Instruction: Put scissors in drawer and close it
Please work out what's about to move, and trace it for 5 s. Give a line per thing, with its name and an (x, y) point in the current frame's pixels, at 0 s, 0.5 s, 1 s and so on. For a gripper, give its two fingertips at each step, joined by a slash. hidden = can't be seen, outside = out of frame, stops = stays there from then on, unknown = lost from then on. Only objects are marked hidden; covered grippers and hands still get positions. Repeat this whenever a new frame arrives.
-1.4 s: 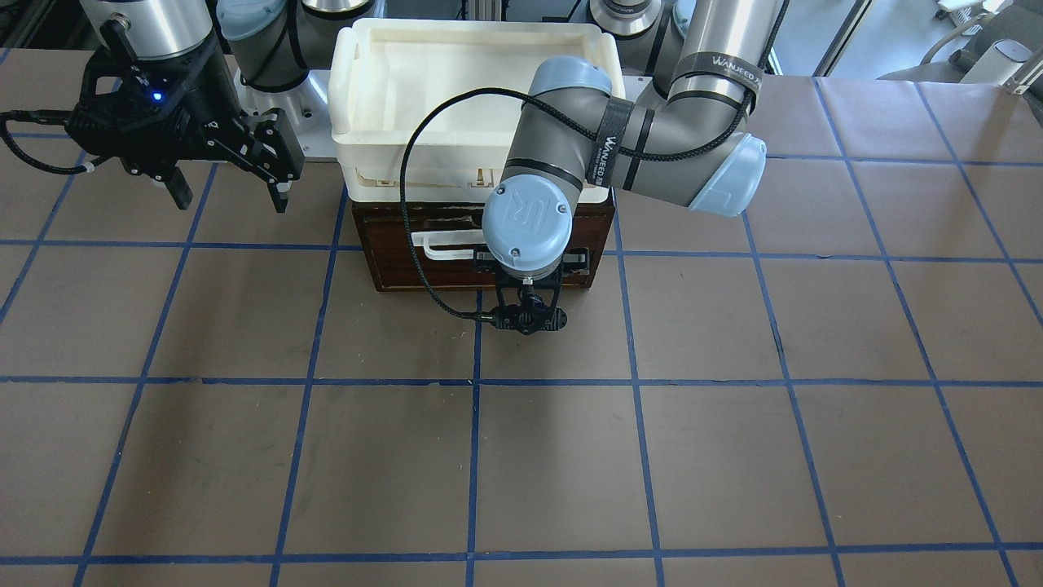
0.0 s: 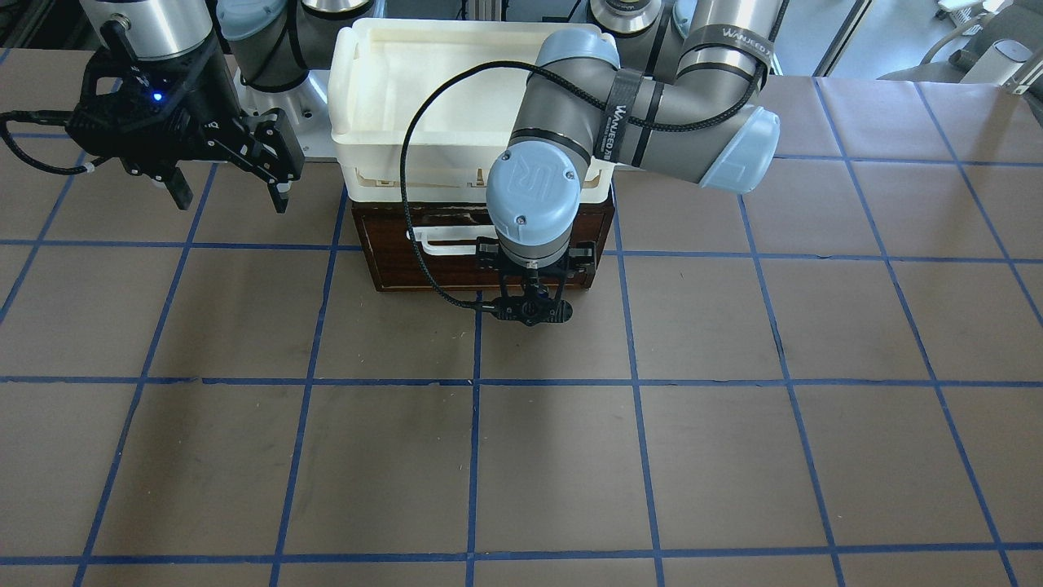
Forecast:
right gripper: (528, 271)/(541, 271) (590, 265)/(636, 262) (651, 259)/(731, 253) (671, 229)/(758, 226) (680, 194)/(769, 194) (685, 172)/(775, 174) (683, 174)/(773, 178) stops

